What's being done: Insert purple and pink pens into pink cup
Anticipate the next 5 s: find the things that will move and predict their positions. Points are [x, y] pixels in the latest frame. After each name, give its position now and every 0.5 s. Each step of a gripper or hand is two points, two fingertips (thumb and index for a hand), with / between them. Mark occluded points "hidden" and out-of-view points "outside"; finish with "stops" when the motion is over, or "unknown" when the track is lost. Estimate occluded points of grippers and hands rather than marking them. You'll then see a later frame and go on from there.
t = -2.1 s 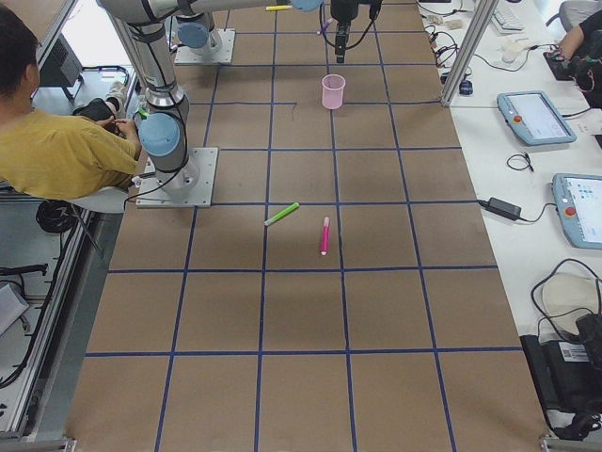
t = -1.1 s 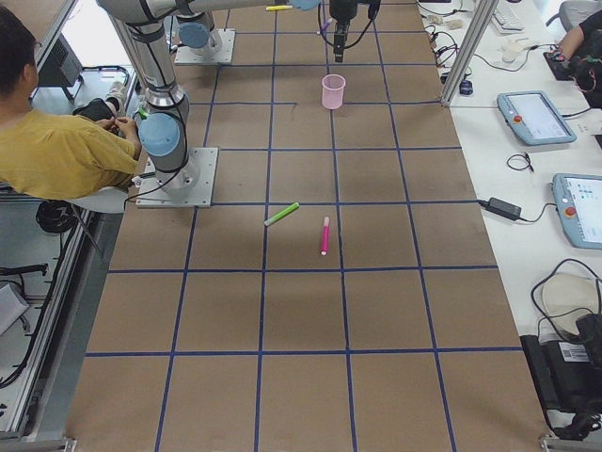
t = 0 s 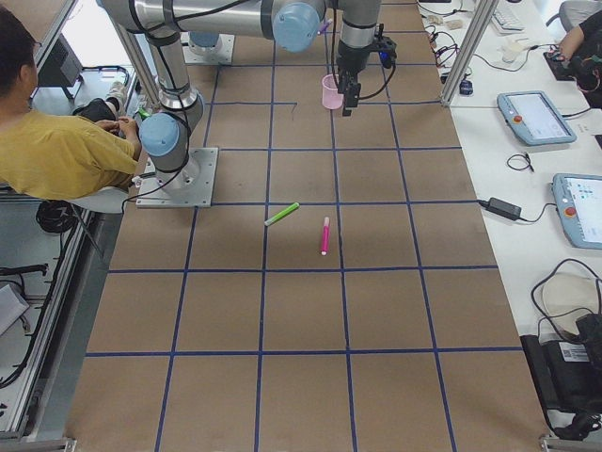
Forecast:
right gripper: [346, 116]/[351, 106] [348, 150]/[357, 146] [349, 185]/[362, 185] [346, 214]/[363, 218] [329, 227]/[348, 229] [318, 236]/[337, 237] [317, 237]/[335, 237] [317, 237]/[333, 237] [319, 233]/[331, 233] [320, 228]/[330, 228] [323, 207]/[330, 207]
left gripper: outside outside outside [317, 13]/[334, 10] [317, 18]/[335, 16] [316, 23]/[335, 21] [315, 26]/[334, 24] [313, 30]/[332, 28] [314, 30]/[330, 29] stops

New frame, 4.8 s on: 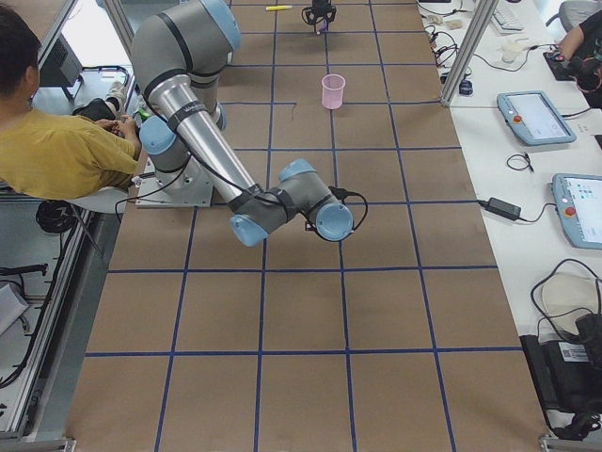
pink pen: hidden hidden hidden [337, 73] [334, 71] [332, 69] [329, 84] [332, 90] stops
right gripper: [322, 224]/[328, 224] [325, 175]/[332, 175] [329, 126]/[336, 126] [332, 77]/[339, 77] [330, 71]/[338, 71] [328, 66]/[336, 66] [325, 77]/[330, 77] [321, 78]/[335, 78] [321, 71]/[341, 74] [325, 59]/[347, 66] [327, 56]/[345, 64]
hand on the right: [119, 122]/[127, 117] [119, 123]/[128, 118] [120, 124]/[128, 119] [120, 124]/[129, 120] [121, 117]/[129, 111] [122, 110]/[129, 103] [126, 116]/[132, 110] [122, 116]/[128, 110] [119, 118]/[126, 111] stops
hand on the left: [110, 123]/[118, 121] [108, 122]/[116, 119] [107, 120]/[114, 116] [105, 119]/[113, 113] [106, 119]/[114, 113] [106, 119]/[115, 114] [107, 119]/[116, 114] [106, 119]/[114, 115] [103, 119]/[109, 115] [99, 118]/[103, 113] [99, 117]/[102, 111]

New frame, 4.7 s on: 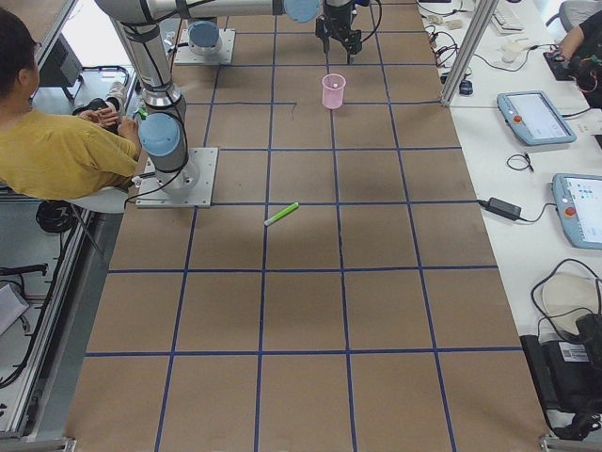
purple pen: hidden hidden hidden [331, 72] [332, 78] [332, 86] [333, 91] stops
right gripper: [326, 55]/[349, 63] [328, 57]/[343, 65] [329, 60]/[337, 67] [330, 62]/[331, 69] [331, 63]/[332, 70] [332, 64]/[332, 71] [333, 64]/[334, 71] [338, 62]/[338, 67] stops
hand on the right: [119, 122]/[127, 117] [118, 121]/[125, 116] [117, 121]/[124, 115] [116, 120]/[122, 114] [116, 107]/[123, 100] [116, 94]/[124, 86] [103, 80]/[109, 72] [39, 63]/[35, 56] [15, 53]/[4, 49] [22, 51]/[9, 49] [29, 52]/[18, 48]

